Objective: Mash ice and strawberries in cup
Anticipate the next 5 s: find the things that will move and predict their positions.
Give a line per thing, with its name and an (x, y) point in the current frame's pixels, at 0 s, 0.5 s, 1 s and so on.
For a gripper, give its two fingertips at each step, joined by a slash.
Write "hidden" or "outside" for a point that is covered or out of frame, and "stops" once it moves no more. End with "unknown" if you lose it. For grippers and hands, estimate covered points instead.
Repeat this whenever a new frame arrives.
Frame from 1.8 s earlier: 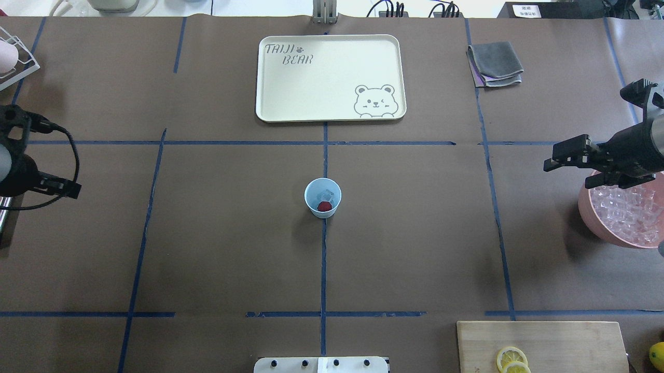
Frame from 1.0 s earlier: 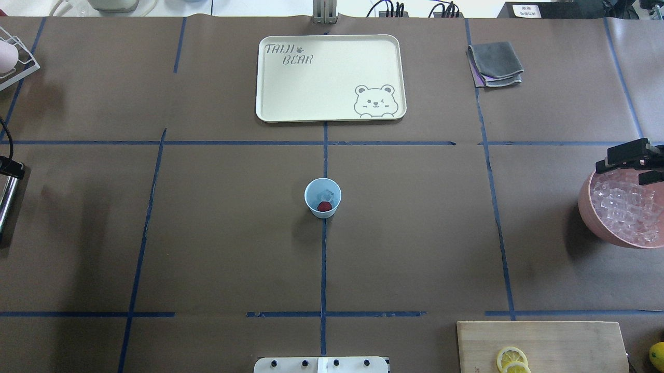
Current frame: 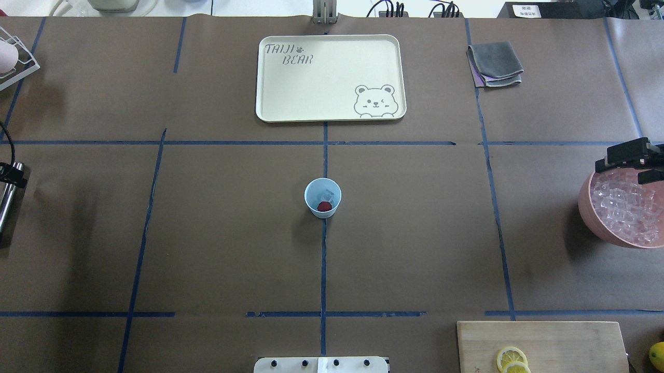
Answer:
steel muddler with black tip: (6, 204) (11, 203) (16, 202) (33, 194) (113, 156) (243, 154) (283, 144) (302, 143) (320, 144) (332, 148) (332, 156)
robot's left gripper: (2, 182)/(32, 185) (4, 186)/(33, 188) (11, 186)/(31, 188) (44, 179)/(53, 180) (130, 135)/(139, 136) (257, 130)/(266, 135) (298, 117)/(308, 122) (310, 119)/(320, 127) (330, 120)/(341, 129) (337, 130)/(349, 138) (337, 137)/(349, 144)
robot's right gripper: (598, 168)/(637, 178) (597, 168)/(637, 178) (597, 168)/(637, 178) (597, 168)/(636, 179) (606, 162)/(644, 174) (625, 155)/(662, 170) (632, 154)/outside stops

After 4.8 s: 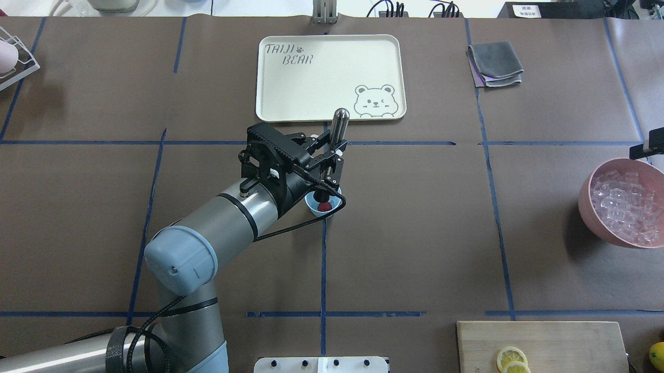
steel muddler with black tip: (332, 154) (334, 159) (338, 162) (335, 166) (335, 169) (335, 164) (336, 141) (310, 126) (216, 116) (125, 116) (48, 143)
robot's left gripper: (336, 135)/(348, 143) (341, 139)/(353, 147) (345, 141)/(356, 149) (340, 146)/(351, 153) (341, 150)/(352, 158) (341, 148)/(352, 155) (338, 119)/(350, 126) (297, 100)/(309, 107) (224, 97)/(235, 105) (123, 81)/(135, 87) (50, 123)/(63, 127)

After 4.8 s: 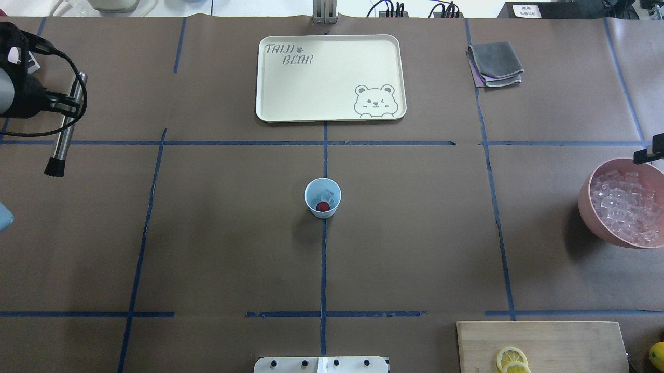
steel muddler with black tip: (67, 124) (20, 171) (10, 189) (7, 193) (3, 197) stops
robot's left gripper: (73, 104)/(86, 108) (28, 154)/(42, 156) (16, 172)/(29, 173) (11, 178)/(24, 179) (9, 182)/(21, 183) (9, 183)/(21, 184) (0, 180)/(29, 183) outside/(28, 162) outside outside outside
robot's right gripper: (636, 160)/outside (645, 162)/outside (648, 164)/outside (648, 163)/outside (648, 163)/outside (648, 162)/outside (648, 162)/outside (652, 164)/outside outside outside outside

